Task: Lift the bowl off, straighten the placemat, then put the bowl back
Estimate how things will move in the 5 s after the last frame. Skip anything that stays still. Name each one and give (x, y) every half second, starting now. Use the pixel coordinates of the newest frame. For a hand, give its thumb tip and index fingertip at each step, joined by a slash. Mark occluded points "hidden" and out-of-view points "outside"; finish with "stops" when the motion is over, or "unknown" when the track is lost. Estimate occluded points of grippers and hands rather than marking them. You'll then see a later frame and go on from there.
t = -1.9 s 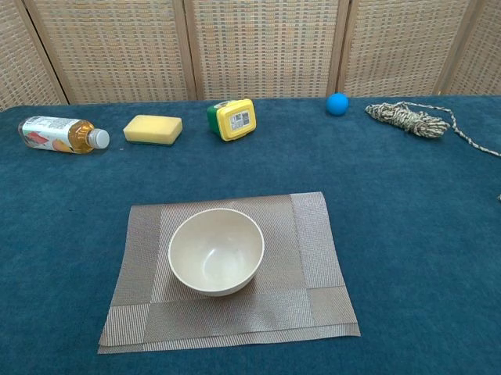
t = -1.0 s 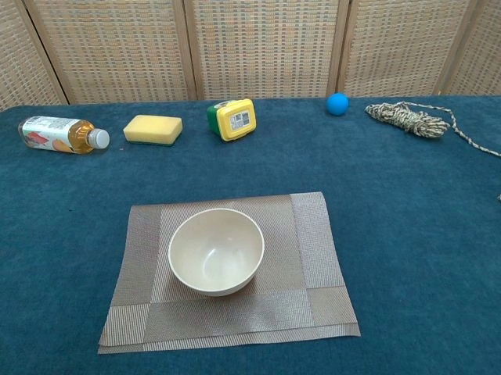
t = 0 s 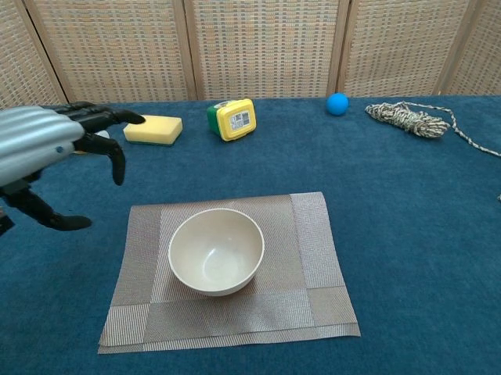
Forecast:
cream bowl: (216, 252) (216, 252) (216, 252) (228, 247) (213, 227) (106, 152) (23, 164) (15, 194) (15, 203) (16, 208) (16, 208)
left robot hand: (89, 223)/(119, 183) (135, 252)/(164, 217) (161, 271)/(188, 239) (185, 269)/(193, 258) (174, 252)/(178, 248) (79, 183)/(79, 178) (0, 193)/(0, 187) (0, 221)/(0, 216) outside outside outside

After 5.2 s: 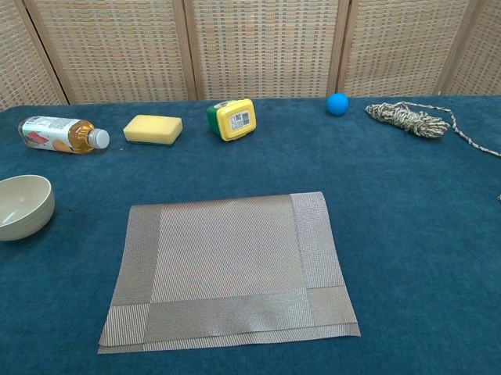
gray-brown woven placemat: (229, 273) (229, 273) (229, 273) (229, 273) (230, 272) (231, 271) (233, 269) (232, 270) (227, 274) (222, 276) (216, 261)
left robot hand: outside (40, 293)/(91, 223) (88, 330)/(136, 270) (92, 341)/(141, 280) (103, 344)/(149, 288) (113, 338)/(153, 292) (122, 326)/(155, 290) (132, 311)/(158, 283) (130, 304)/(139, 288) (121, 284)/(125, 271) (117, 212)/(117, 198)

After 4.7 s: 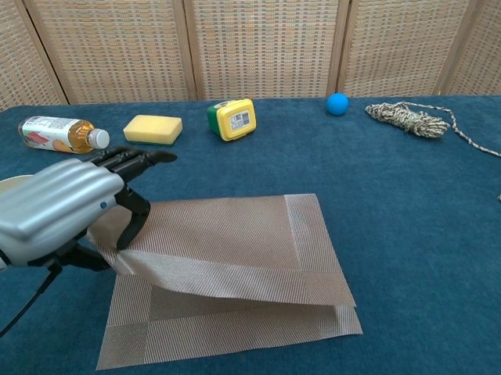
gray-brown woven placemat: (220, 273) (213, 253) (196, 225) (181, 207) (180, 214) (182, 218) stops
left robot hand: (117, 262)/(121, 248) (117, 179)/(114, 165) (119, 137)/(111, 123) (108, 130)/(101, 94) (75, 140)/(72, 71) outside outside outside outside outside outside
right robot hand: outside outside outside outside outside outside outside (486, 239)/(429, 102) (402, 245)/(352, 116) (321, 266)/(284, 150) (294, 273)/(272, 166)

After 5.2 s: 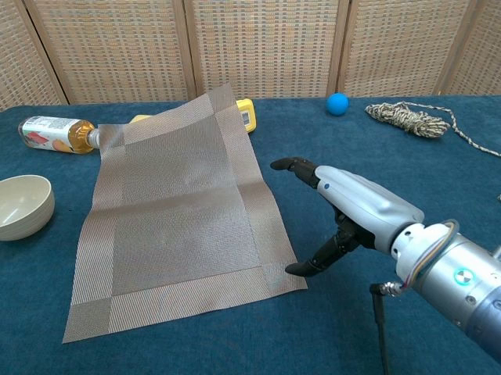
right robot hand: (287, 270)/(272, 166) (292, 273)/(283, 177) (309, 278)/(303, 185) (305, 286)/(298, 190) (307, 287)/(300, 192) (314, 290)/(302, 194) (301, 309)/(287, 213) (288, 308)/(279, 211) (283, 266)/(277, 192) (280, 251)/(273, 196) (278, 252)/(278, 239)

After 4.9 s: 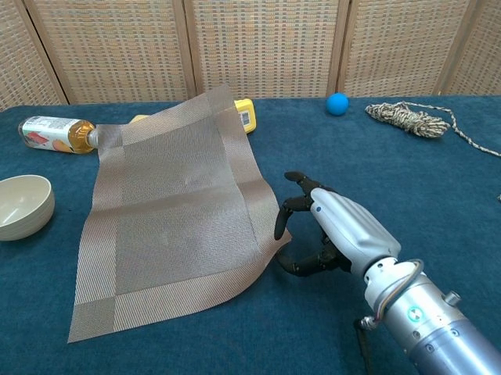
gray-brown woven placemat: (178, 213) (177, 213) (195, 219) (250, 239) (329, 250) (370, 243) (371, 239) (365, 240) stops
left robot hand: outside outside outside outside outside outside outside outside outside (98, 162)/(144, 106) (116, 192)/(155, 150)
right robot hand: (278, 253)/(277, 238) (280, 249)/(280, 242) (318, 235)/(318, 229) (396, 216)/(395, 210) (475, 202)/(474, 195) (499, 170)/(499, 163) outside outside outside outside outside

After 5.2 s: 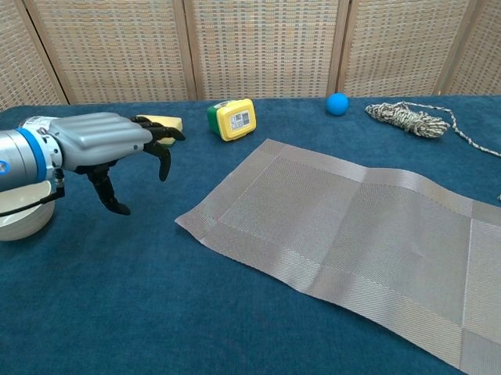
gray-brown woven placemat: (365, 240) (365, 240) (365, 240) (364, 240) (357, 240) (331, 244) (317, 257) (308, 272) (311, 279) (313, 284) (312, 284)
left robot hand: (128, 213)/(163, 180) (159, 227)/(190, 195) (173, 231)/(201, 206) (188, 226)/(203, 214) (181, 220)/(183, 213) (154, 227)/(157, 220) (140, 266)/(143, 259) (132, 316)/(137, 308) (143, 342)/(149, 333) (139, 360)/(165, 339) (112, 353)/(212, 284)

